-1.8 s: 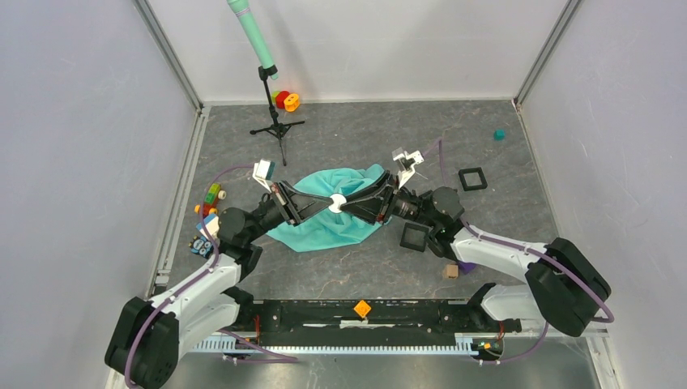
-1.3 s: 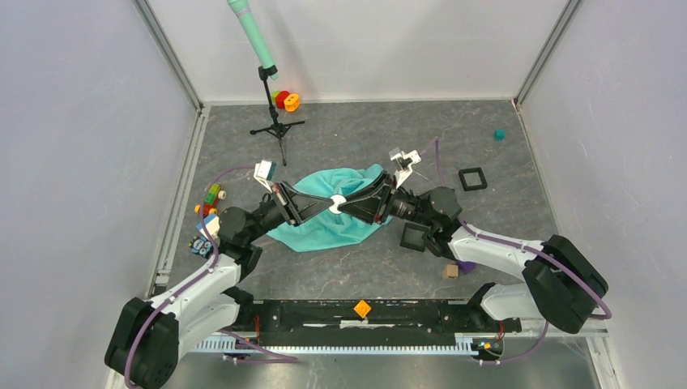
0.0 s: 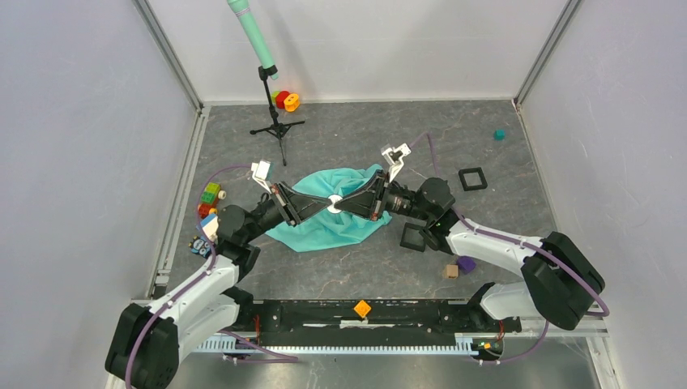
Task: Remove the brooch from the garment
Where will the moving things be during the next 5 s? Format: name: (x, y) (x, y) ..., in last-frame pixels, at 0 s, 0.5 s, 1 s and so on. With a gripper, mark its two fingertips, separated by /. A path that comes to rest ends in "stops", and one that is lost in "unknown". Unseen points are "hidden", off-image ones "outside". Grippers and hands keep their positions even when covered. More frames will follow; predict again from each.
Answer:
small round brooch: (334, 203) (333, 204) (332, 206) (332, 212) (326, 218) hidden hidden hidden hidden hidden hidden
black hinged square display case: (414, 237) (414, 237) (414, 237) (414, 237) (414, 237) (414, 237) (414, 237) (414, 237) (408, 233) (397, 227) (387, 231)
robot's left gripper: (332, 201)/(332, 201) (332, 202)/(332, 202) (329, 203)/(329, 203) (329, 208)/(329, 208) (324, 218)/(324, 218) (317, 222)/(317, 222) (319, 225)/(333, 231) (329, 224)/(344, 231) (332, 225)/(346, 232) (349, 229)/(361, 238) (355, 224)/(365, 237)
robot's right gripper: (335, 204)/(335, 203) (335, 204)/(335, 203) (334, 203)/(334, 203) (340, 208)/(346, 202) (379, 212)/(406, 206) (403, 228)/(433, 225) (399, 228)/(429, 227) (401, 234)/(430, 234) (403, 235)/(426, 236) (388, 223)/(409, 228) (373, 234)/(391, 238)

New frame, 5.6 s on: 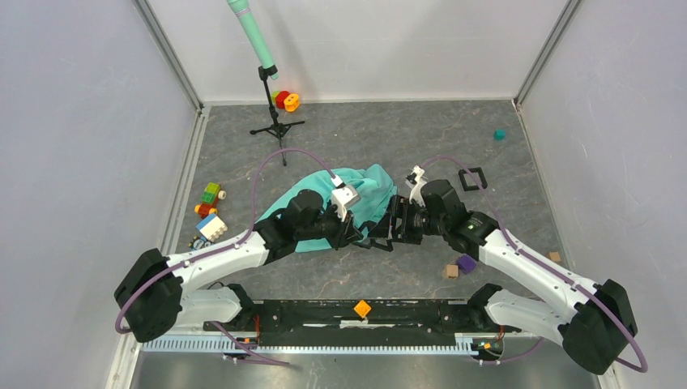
black hinged square display case: (376, 235) (367, 233) (363, 230) (362, 227) (365, 228) stops
robot's right gripper: (370, 234)/(387, 237) (374, 226)/(395, 218) (362, 253)/(377, 225) (364, 239)/(381, 218) (380, 220)/(395, 207) (380, 226)/(397, 209) (364, 247)/(382, 218) (369, 238)/(390, 214) (378, 230)/(394, 212) (366, 245)/(384, 216) (367, 242)/(386, 216)

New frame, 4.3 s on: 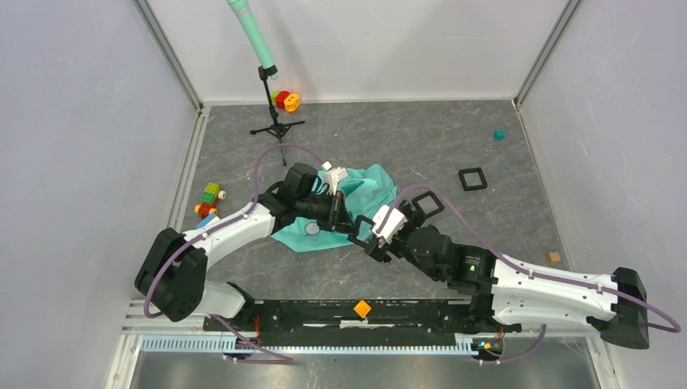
black hinged square display case: (364, 232) (364, 232) (364, 232) (365, 232) (367, 233) (367, 235) (367, 236) (366, 237) (369, 230) (382, 232) (391, 234)
robot's left gripper: (357, 232)/(358, 232) (357, 232)/(358, 232) (357, 233)/(358, 233) (357, 233)/(358, 233) (358, 233)/(359, 233) (360, 235)/(361, 235) (359, 236)/(360, 236) (357, 239)/(358, 239) (351, 235)/(359, 236) (317, 214)/(332, 217) (309, 226)/(321, 229)
robot's right gripper: (369, 238)/(390, 210) (363, 248)/(381, 220) (380, 227)/(399, 209) (384, 223)/(397, 210) (381, 222)/(400, 203) (381, 228)/(392, 212) (382, 226)/(388, 219) (383, 229)/(389, 221) (386, 225)/(387, 224) (402, 230)/(404, 229) (407, 230)/(409, 230)

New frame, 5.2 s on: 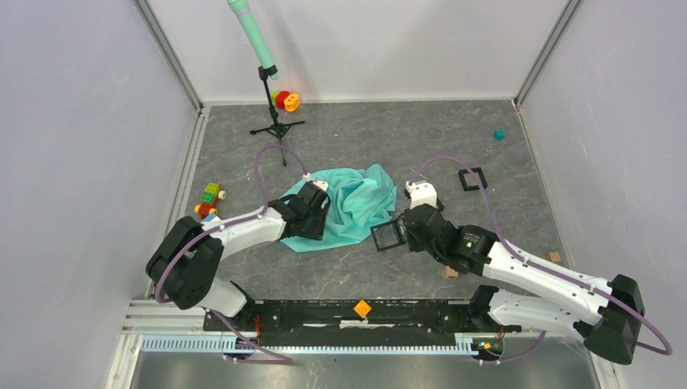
small round brooch: hidden hidden hidden hidden hidden (295, 225) (302, 235) (304, 242) hidden hidden hidden
teal garment: (334, 208) (335, 207) (336, 206) (338, 202) (339, 202) (340, 204) (343, 207) (345, 210) stops
robot's left gripper: (307, 230)/(320, 233) (312, 225)/(313, 225) (309, 221)/(322, 224) (309, 217)/(322, 219) (319, 221)/(319, 221) (327, 216)/(327, 216) (334, 230)/(343, 229) (289, 230)/(308, 229) (294, 242)/(314, 243) (305, 240)/(317, 241) (316, 221)/(327, 221)

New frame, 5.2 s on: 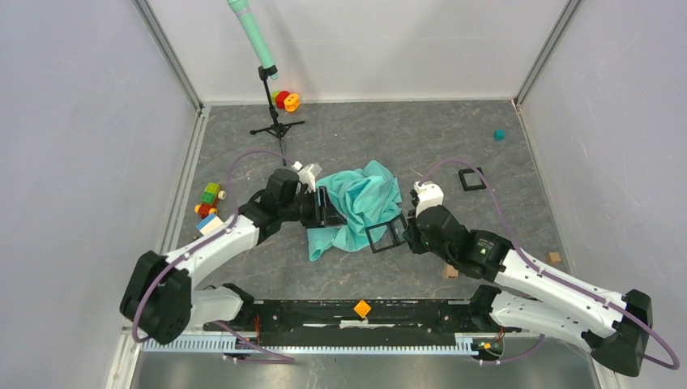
robot's left gripper: (337, 222)/(346, 221) (352, 223)/(358, 217) (331, 216)/(344, 211) (313, 220)/(330, 221) (331, 232)/(338, 235) (293, 235)/(312, 239) (315, 203)/(334, 209) (323, 209)/(341, 218) (329, 205)/(346, 214) (326, 199)/(343, 206) (331, 207)/(344, 213)

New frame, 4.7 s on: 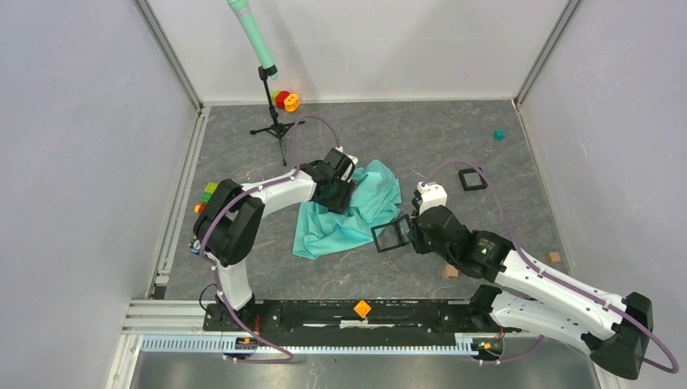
black hinged square display case: (393, 234) (393, 234) (394, 234) (394, 234) (394, 234) (395, 235) (398, 240) (399, 245) (391, 248) stops
robot's left gripper: (328, 203)/(344, 210) (333, 206)/(343, 210) (331, 196)/(335, 197) (329, 200)/(340, 205) (327, 202)/(342, 209) (330, 202)/(343, 208) (329, 196)/(340, 200) (340, 206)/(351, 211) (367, 230)/(375, 239) (380, 240)/(386, 250) (381, 248)/(385, 255)

